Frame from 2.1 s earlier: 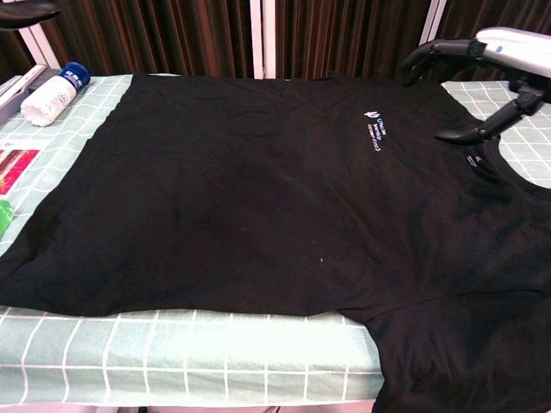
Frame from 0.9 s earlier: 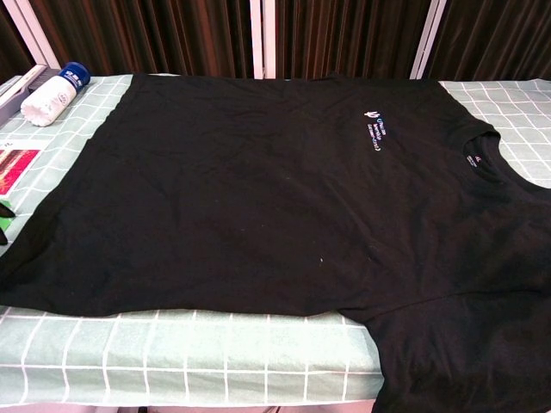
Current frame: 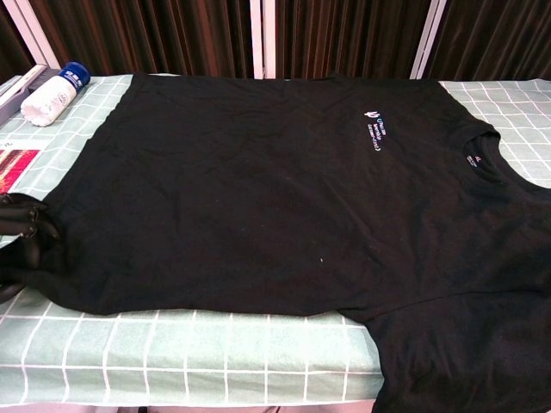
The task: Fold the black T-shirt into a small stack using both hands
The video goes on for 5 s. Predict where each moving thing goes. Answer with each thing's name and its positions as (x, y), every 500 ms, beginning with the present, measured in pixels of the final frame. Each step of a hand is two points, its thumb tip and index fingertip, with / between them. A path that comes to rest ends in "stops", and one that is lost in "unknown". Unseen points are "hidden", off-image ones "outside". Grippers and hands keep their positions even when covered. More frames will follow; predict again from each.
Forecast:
black T-shirt: (306, 211) (306, 211) (306, 211) (315, 207) (315, 213) (304, 206) (282, 170) (289, 154) (289, 157) (289, 159) (294, 163)
left robot hand: (28, 281)/(36, 267) (36, 268)/(43, 254) (37, 265)/(43, 252) outside outside outside (22, 88)/(37, 76) (64, 77)/(76, 66) (81, 81)/(92, 70) (89, 96)/(102, 84) (88, 91)/(97, 38)
right robot hand: outside outside (549, 288)/(537, 272) outside outside outside outside (539, 81)/(528, 64) (507, 100)/(494, 82) (491, 113)/(478, 96) (476, 112)/(462, 96)

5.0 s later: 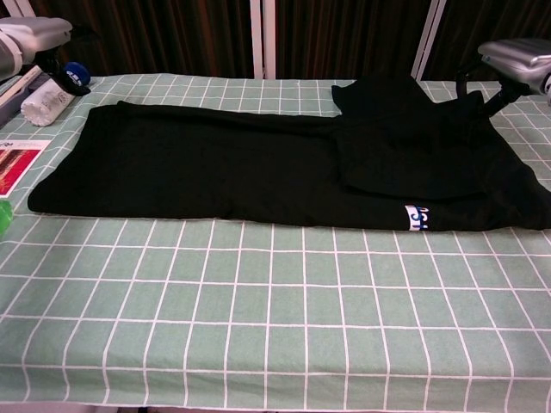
black T-shirt: (294, 163) (294, 163) (294, 163) (294, 163) (294, 163) (294, 163) (296, 169) (299, 188) (296, 217) (291, 225) (291, 225)
left robot hand: (88, 91)/(97, 38) (59, 126)/(79, 77) (26, 191)/(51, 151) (58, 211)/(78, 176) (69, 208)/(83, 184) (72, 203)/(82, 189) (65, 206)/(73, 191) (46, 226)/(52, 210) (15, 270)/(21, 254) outside outside
right robot hand: (476, 112)/(462, 96) (472, 107)/(433, 47) (479, 97)/(456, 22) outside outside (546, 210)/(526, 185) (536, 206)/(518, 185) outside outside outside (450, 103)/(425, 89)

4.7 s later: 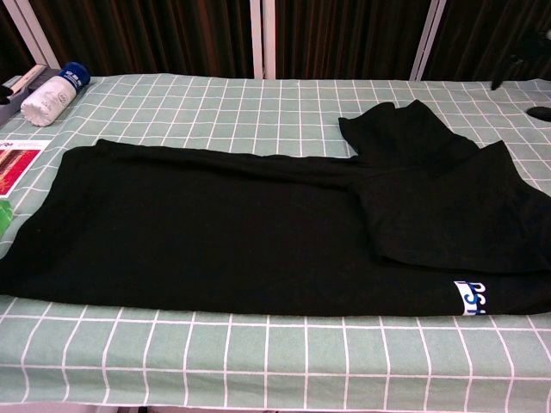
right robot hand: (527, 111)/(493, 88) (399, 98)/(380, 89) (393, 108)/(378, 95) (389, 113)/(375, 97) (418, 117)/(399, 98) (470, 166)/(431, 130) (502, 191)/(449, 131) (476, 167)/(433, 120) (434, 158)/(406, 135) (426, 160)/(410, 148) (488, 164)/(472, 150)

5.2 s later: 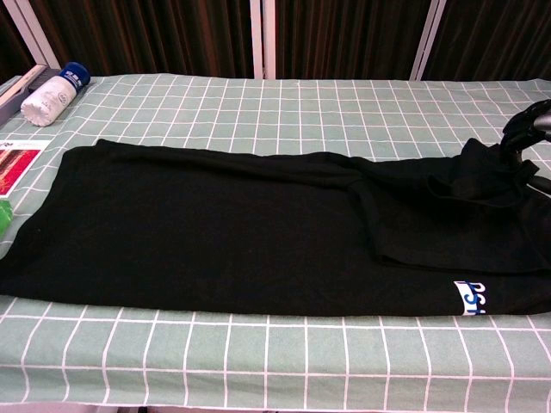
black T-shirt: (286, 231) (286, 231) (286, 231) (287, 231) (287, 234) (288, 234) (288, 234) (288, 234) (288, 233) (277, 229) (232, 217)
left robot hand: outside outside outside outside outside (6, 197)/(35, 138) (37, 210)/(80, 145) (61, 211)/(101, 156) (71, 206)/(99, 182) (62, 190)/(84, 180) (47, 176)/(65, 165)
right robot hand: (522, 178)/(508, 163) (515, 211)/(497, 194) (549, 206)/(523, 160) (525, 244)/(486, 215) (543, 200)/(501, 177) outside outside outside outside outside outside

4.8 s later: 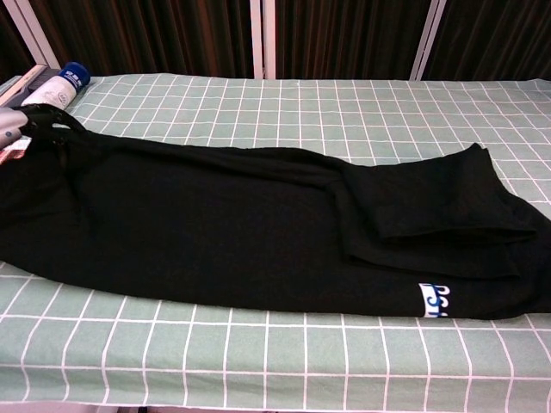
black T-shirt: (263, 224) (187, 206) (176, 197) (225, 201) (239, 206) (241, 209) (241, 209) (241, 209) (241, 209) (241, 209) (248, 207)
left robot hand: (47, 176)/(65, 165) outside (13, 90)/(28, 76) (167, 108)/(195, 84) (291, 146)/(314, 131) (349, 167)/(367, 155) (169, 148)/(193, 92) (56, 161)/(78, 85) (24, 173)/(42, 96) (16, 171)/(31, 95) (12, 170)/(27, 93)
right robot hand: outside outside outside outside outside outside (461, 172)/(418, 132) (388, 185)/(345, 151) (334, 200)/(289, 171) (319, 194)/(280, 175) (326, 164)/(295, 151)

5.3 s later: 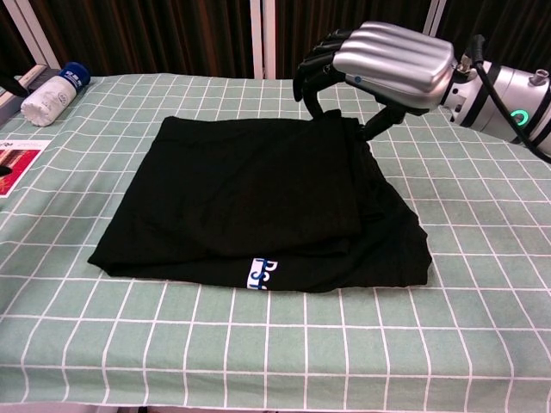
black T-shirt: (258, 205) (270, 206) (273, 206) (273, 206) (273, 206) (273, 206) (276, 206) (281, 209) stops
left robot hand: (11, 170)/(28, 94) (22, 172)/(40, 97) (23, 177)/(41, 101) (22, 176)/(39, 97) (15, 182)/(31, 103) (14, 183)/(30, 105) (16, 185)/(34, 108) (19, 185)/(37, 108) (25, 186)/(43, 110) (19, 188)/(36, 112) (15, 188)/(33, 111)
right robot hand: (349, 136)/(319, 119) (387, 146)/(357, 131) (401, 198)/(355, 165) (425, 203)/(372, 162) (403, 250)/(353, 206) (379, 231)/(355, 213) (412, 221)/(379, 202) (446, 273)/(364, 208) (470, 229)/(398, 171) (426, 222)/(379, 174) (413, 219)/(365, 182)

